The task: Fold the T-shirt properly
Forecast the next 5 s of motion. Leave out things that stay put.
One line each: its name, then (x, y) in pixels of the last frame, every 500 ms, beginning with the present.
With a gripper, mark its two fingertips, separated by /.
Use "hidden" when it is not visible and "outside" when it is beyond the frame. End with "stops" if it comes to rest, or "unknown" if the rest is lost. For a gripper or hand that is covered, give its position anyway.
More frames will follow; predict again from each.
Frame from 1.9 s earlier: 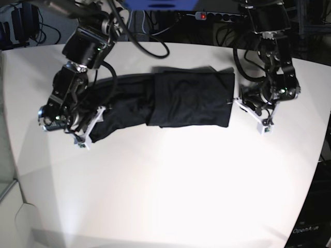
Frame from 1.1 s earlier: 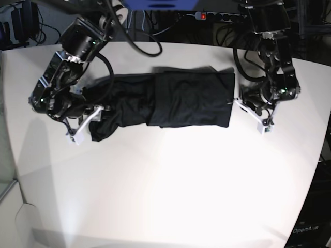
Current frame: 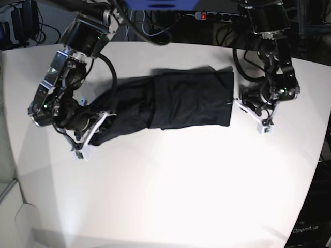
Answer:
black T-shirt: (162, 103) (174, 101) (185, 100) (197, 98) (197, 98) (199, 98) (202, 98) (202, 96) stops
robot's left gripper: (242, 101)/(241, 101) (233, 103)/(233, 103) (232, 103)/(232, 103) (238, 100)/(238, 100) (262, 84)/(262, 84) (263, 80)/(263, 80) (262, 81)/(261, 81) (260, 79)/(260, 79) (270, 72)/(270, 72) stops
robot's right gripper: (107, 125)/(105, 125) (138, 114)/(136, 115) (194, 109)/(193, 110) (213, 99)/(212, 100) (213, 99)/(212, 100) (225, 96)/(223, 97) (222, 99)/(218, 102) (243, 83)/(235, 93) (232, 91)/(226, 98) (217, 103)/(217, 104) (199, 114)/(198, 115)

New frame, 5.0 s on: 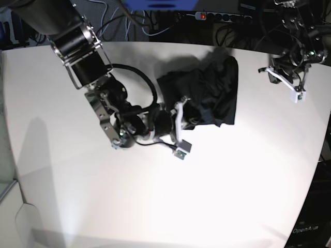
black T-shirt: (202, 95) (202, 95) (203, 94) (203, 94) (202, 95) (200, 95) (198, 96) (193, 98) (187, 100) (186, 100) (179, 102)
robot's left gripper: (270, 73)/(270, 73) (270, 73)/(270, 73) (270, 73)/(270, 73) (267, 73)/(267, 73) (264, 72)/(264, 72) (256, 73)/(256, 73) (239, 75)/(239, 75) (221, 97)/(221, 97) (227, 138)/(227, 138) (241, 79)/(241, 79) (213, 88)/(213, 88)
robot's right gripper: (199, 114)/(198, 115) (212, 119)/(212, 120) (236, 104)/(235, 104) (234, 100)/(233, 101) (218, 115)/(218, 116) (187, 131)/(187, 133) (164, 125)/(163, 126) (160, 113)/(159, 114) (141, 92)/(140, 93) (122, 127)/(121, 128) (152, 121)/(151, 122)

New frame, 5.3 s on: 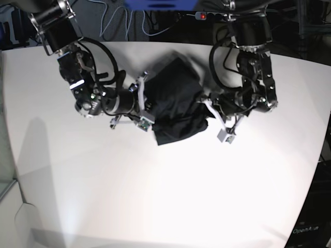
black T-shirt: (176, 102) (170, 104) (171, 104) (171, 104) (171, 104) (170, 104) stops
robot's left gripper: (201, 107)/(201, 107) (200, 141)/(200, 141) (222, 102)/(222, 102) (226, 95)/(226, 95) (230, 90)/(230, 90) (231, 121)/(230, 121) (182, 126)/(182, 126) (176, 120)/(176, 120) (164, 119)/(164, 119) (184, 131)/(184, 131) (172, 168)/(172, 168)
robot's right gripper: (154, 102)/(153, 103) (144, 80)/(144, 81) (133, 104)/(132, 105) (166, 106)/(166, 107) (165, 86)/(164, 87) (158, 82)/(157, 83) (159, 82)/(158, 83) (159, 82)/(158, 83) (159, 81)/(158, 82) (155, 80)/(155, 81) (156, 80)/(155, 80)

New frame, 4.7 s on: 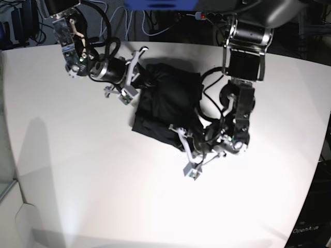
robot's left gripper: (181, 142)/(181, 142) (181, 161)/(181, 161) (258, 106)/(258, 106) (263, 88)/(263, 87) (262, 84)/(262, 84) (263, 88)/(263, 88) (262, 91)/(262, 91) (262, 90)/(262, 90) (260, 90)/(260, 90) stops
robot's right gripper: (156, 80)/(155, 80) (156, 80)/(155, 80) (139, 96)/(138, 97) (180, 94)/(179, 96) (191, 96)/(190, 97) (189, 92)/(189, 92) (184, 97)/(184, 98) (166, 113)/(165, 114) (155, 122)/(155, 123) (146, 133)/(146, 134) (114, 138)/(113, 139)

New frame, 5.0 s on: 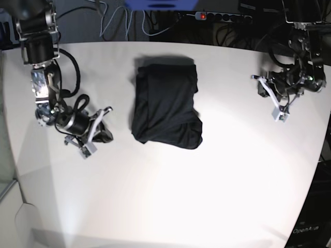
robot's left gripper: (259, 90)/(259, 90) (236, 122)/(236, 122) (213, 150)/(213, 150) (188, 144)/(188, 144) (232, 159)/(232, 159) (279, 90)/(279, 90) (272, 65)/(272, 65) (268, 21)/(268, 21) (237, 6)/(237, 6) (218, 8)/(218, 8) (226, 15)/(226, 15)
robot's right gripper: (114, 138)/(113, 139) (127, 102)/(126, 103) (133, 84)/(132, 85) (133, 84)/(132, 85) (114, 94)/(113, 95) (67, 73)/(66, 73) (58, 50)/(57, 50) (63, 18)/(62, 18) (81, 1)/(80, 1) outside (89, 5)/(88, 5)

